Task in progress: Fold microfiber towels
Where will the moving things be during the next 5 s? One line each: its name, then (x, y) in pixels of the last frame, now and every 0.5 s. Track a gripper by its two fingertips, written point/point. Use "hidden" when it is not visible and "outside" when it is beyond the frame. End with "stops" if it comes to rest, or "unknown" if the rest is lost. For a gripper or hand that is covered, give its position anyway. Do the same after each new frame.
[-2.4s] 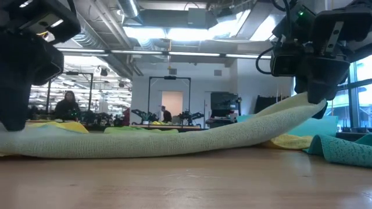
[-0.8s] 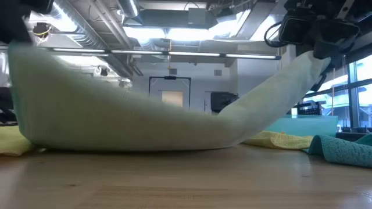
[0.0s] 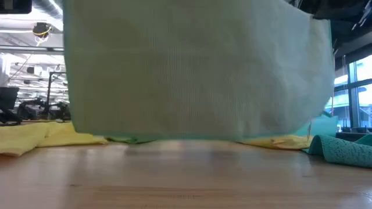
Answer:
pale green towel with teal trim: (195, 67) (198, 57) (285, 110) (286, 109) (285, 109) (285, 110) (285, 110) (285, 111) (264, 108) (244, 106) (221, 96)
robot's left gripper: outside outside outside outside (153, 62)/(156, 49) (182, 114)/(184, 107) (184, 134)/(186, 129) (188, 141)/(188, 136) (184, 137)/(185, 134) (161, 99)/(161, 99) (142, 57)/(142, 57)
robot's right gripper: (316, 17)/(316, 17) (311, 9)/(311, 9) (316, 17)/(316, 17) (316, 17)/(316, 17) (316, 19)/(316, 19) (314, 20)/(314, 20) (313, 21)/(313, 21) (313, 21)/(312, 21) (313, 21)/(313, 21) (316, 30)/(316, 30) (319, 29)/(315, 38)

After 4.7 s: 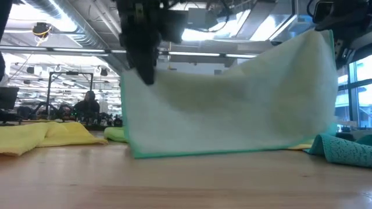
pale green towel with teal trim: (235, 105) (203, 94) (165, 94) (150, 94) (148, 94) (148, 94) (148, 94) (147, 95) (167, 83) (182, 75) (180, 78)
golden yellow towel: (259, 140) (256, 140) (238, 140) (227, 140) stops
robot's left gripper: (149, 83)/(149, 83) (135, 44)/(135, 44) (123, 19)/(123, 19) (118, 19)/(118, 19) (116, 20)/(116, 20) (116, 19)/(116, 19) (117, 20)/(117, 20) (111, 24)/(111, 24) (107, 31)/(107, 31) (115, 51)/(115, 51) (118, 58)/(118, 58)
robot's right gripper: (317, 31)/(317, 31) (316, 29)/(307, 47) (264, 34)/(258, 50) (223, 92)/(219, 101) (225, 131)/(221, 132) (219, 122)/(218, 122) (227, 132)/(226, 131) (232, 124)/(232, 124) (243, 45)/(242, 45) (247, 53)/(247, 53) (238, 35)/(238, 35)

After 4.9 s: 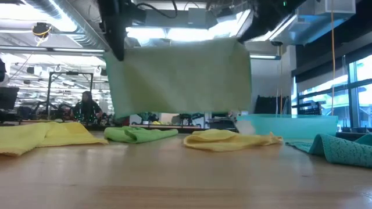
pale green towel with teal trim: (180, 80) (179, 80) (177, 93) (177, 117) (183, 146) (180, 167) stops
golden yellow towel: (229, 140) (229, 140) (229, 140) hidden hidden (221, 140) stops
robot's left gripper: (119, 60)/(119, 60) (98, 52)/(98, 52) (2, 72)/(2, 72) outside outside outside outside outside (25, 72)/(21, 67) (94, 110)/(88, 104) (75, 122)/(66, 112)
robot's right gripper: (237, 41)/(237, 41) (291, 35)/(291, 35) (334, 44)/(333, 45) (361, 39)/(335, 61) outside/(353, 114) (365, 133)/(347, 141) (356, 137)/(337, 145) (369, 122)/(348, 135) (350, 142)/(320, 152) (353, 143)/(324, 153) (355, 142)/(325, 152)

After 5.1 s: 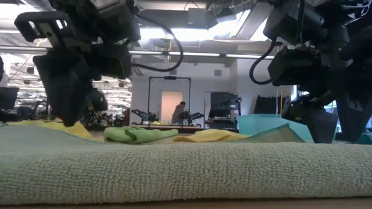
pale green towel with teal trim: (180, 166) (180, 166) (179, 165) (179, 163) (179, 161) (179, 159) (180, 159) (187, 152) (186, 154) (183, 156) (181, 154)
robot's left gripper: (68, 125)/(59, 114) (51, 141)/(41, 129) (59, 130)/(53, 121) (64, 119)/(64, 119) (31, 117)/(31, 117) (29, 118)/(29, 118) (29, 118)/(29, 118) (3, 124)/(3, 124) outside outside (12, 126)/(12, 126)
robot's right gripper: (355, 142)/(325, 152) (348, 140)/(321, 151) (348, 140)/(321, 151) (348, 140)/(322, 151) (365, 140)/(333, 152) outside/(341, 153) (343, 137)/(339, 140) (342, 136)/(342, 136) (297, 123)/(297, 123) (286, 128)/(286, 128) (285, 131)/(285, 131)

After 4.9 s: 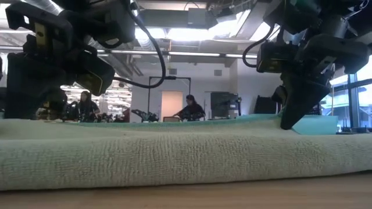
robot's left gripper: (8, 125)/(8, 125) (29, 127)/(29, 127) (20, 126)/(20, 126) (60, 115)/(60, 115) (36, 117)/(36, 116) (33, 124)/(34, 113) (57, 109)/(62, 99) (61, 81)/(73, 69) (77, 74)/(90, 61) (79, 62)/(90, 45) (70, 59)/(81, 41)
robot's right gripper: (284, 130)/(284, 130) (290, 133)/(289, 134) (308, 136)/(299, 139) (309, 106)/(297, 115) (342, 99)/(324, 113) (362, 90)/(342, 109) outside outside (360, 115)/outside outside outside

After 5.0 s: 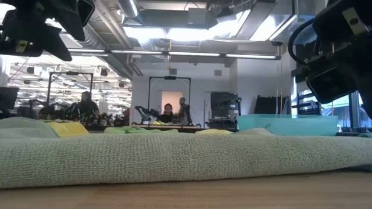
pale green towel with teal trim: (174, 156) (174, 156) (176, 156) (178, 156) (183, 158) (192, 161) (190, 163) (188, 168) (186, 174) stops
golden yellow towel: (224, 140) (224, 140) (224, 140) (224, 140) (224, 140) hidden hidden hidden (231, 139) stops
robot's left gripper: (70, 59)/(81, 41) (70, 59)/(81, 41) (72, 59)/(83, 41) (73, 58)/(84, 41) (69, 57)/(80, 39) (65, 56)/(75, 37) (56, 54)/(66, 34) (55, 54)/(65, 35) (59, 42)/(70, 20) (51, 12)/outside (19, 116)/(7, 74)
robot's right gripper: outside (371, 118)/outside (371, 123)/outside outside outside outside outside outside outside outside/(363, 97) (370, 142)/(346, 145)

